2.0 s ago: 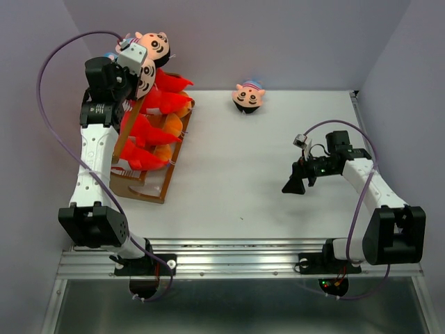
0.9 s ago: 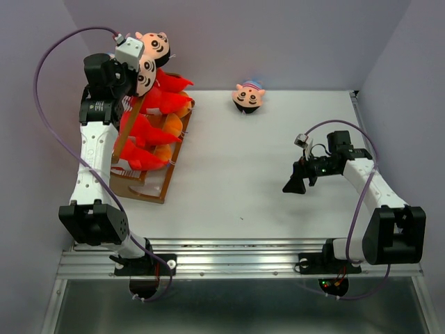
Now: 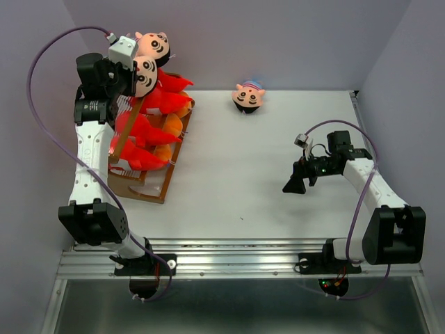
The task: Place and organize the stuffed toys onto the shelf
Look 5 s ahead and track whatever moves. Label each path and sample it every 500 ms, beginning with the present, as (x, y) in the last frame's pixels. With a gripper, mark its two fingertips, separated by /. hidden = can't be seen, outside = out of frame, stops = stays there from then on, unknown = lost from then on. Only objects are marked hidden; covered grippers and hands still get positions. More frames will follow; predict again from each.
robot's left gripper: (132, 74)/(138, 76) (129, 72)/(142, 77) (125, 71)/(148, 78) (122, 71)/(147, 78) (116, 67)/(142, 73) (105, 57)/(136, 61) (118, 113)/(146, 115) (136, 140)/(160, 143) (139, 140)/(161, 142) (139, 137)/(161, 140) (139, 133)/(161, 137)
robot's right gripper: (283, 189)/(290, 178) (283, 189)/(290, 178) (283, 189)/(291, 178) (283, 189)/(291, 178) (283, 189)/(291, 178) (284, 189)/(292, 177) (282, 159)/(293, 152) (276, 129)/(288, 128) (267, 111)/(282, 116) (256, 100)/(265, 110) (255, 104)/(256, 106)

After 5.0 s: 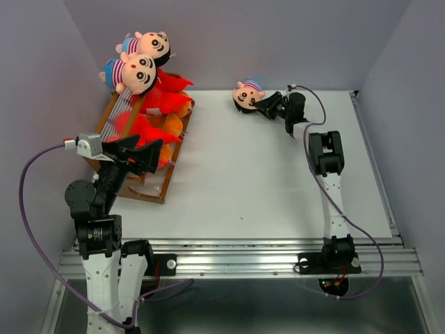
striped boy plush doll: (248, 95) (249, 106) (259, 113) (267, 149) (269, 162) (271, 165) (272, 169) (274, 170) (270, 171) (261, 168) (240, 139)
robot's left gripper: (139, 133)/(161, 137) (144, 136)/(164, 140) (153, 140)/(173, 147) (171, 147)/(188, 160) (190, 156)/(204, 171) (234, 173)/(252, 191) (251, 178)/(268, 197) (266, 173)/(282, 192) (276, 183)/(276, 183) (272, 182)/(272, 182) (245, 150)/(245, 150)
robot's right gripper: (255, 104)/(256, 106) (257, 111)/(257, 112) (272, 121)/(272, 121) (282, 158)/(282, 158) (284, 168)/(285, 168) (286, 170)/(286, 169) (285, 170)/(285, 170) (285, 177)/(285, 177) (286, 179)/(286, 178) (286, 174)/(295, 163) (291, 164)/(308, 154)

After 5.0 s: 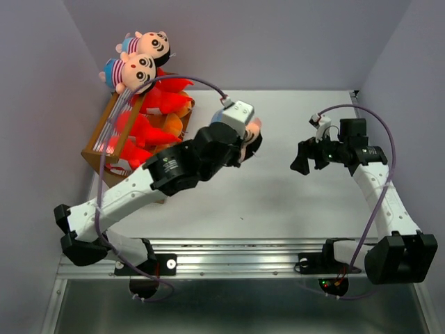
striped boy plush doll: (237, 134) (154, 97) (113, 103) (113, 103) (115, 103) (114, 102) (112, 102) stops
robot's left gripper: (241, 144)/(241, 144) (164, 103)/(164, 103) (127, 108)/(127, 108) (124, 105)/(124, 105) (128, 107)/(128, 107) (119, 106)/(135, 107) (113, 107)/(137, 109) (110, 108)/(137, 110) (105, 106)/(133, 107) (111, 101)/(134, 101) (121, 102)/(121, 102)
robot's right gripper: (291, 166)/(307, 157) (286, 178)/(300, 170) stops

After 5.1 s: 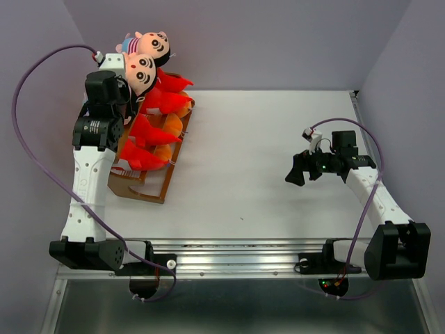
striped boy plush doll: (111, 100) (111, 102) (119, 105) (117, 104) (115, 102) stops
robot's left gripper: (121, 102)/(121, 102) (122, 103)/(122, 103) (132, 107)/(132, 107) (130, 105)/(130, 105) (124, 103)/(126, 104) (117, 102)/(129, 106) (111, 99)/(131, 107) (106, 99)/(131, 108) (102, 97)/(130, 105) (99, 95)/(129, 102) (93, 92)/(128, 97)

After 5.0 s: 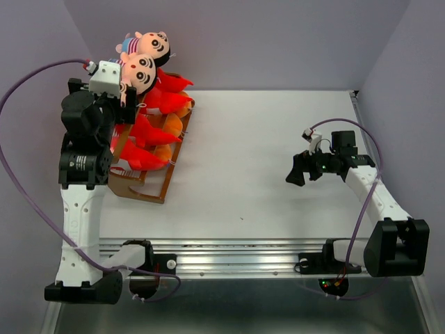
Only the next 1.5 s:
robot's left gripper: (93, 93)/(127, 98) (109, 113)/(143, 122) (122, 147)/(152, 159) (128, 154)/(156, 164)
robot's right gripper: (286, 179)/(301, 170) (298, 154)/(318, 146) (320, 143)/(349, 138) (328, 141)/(358, 139)

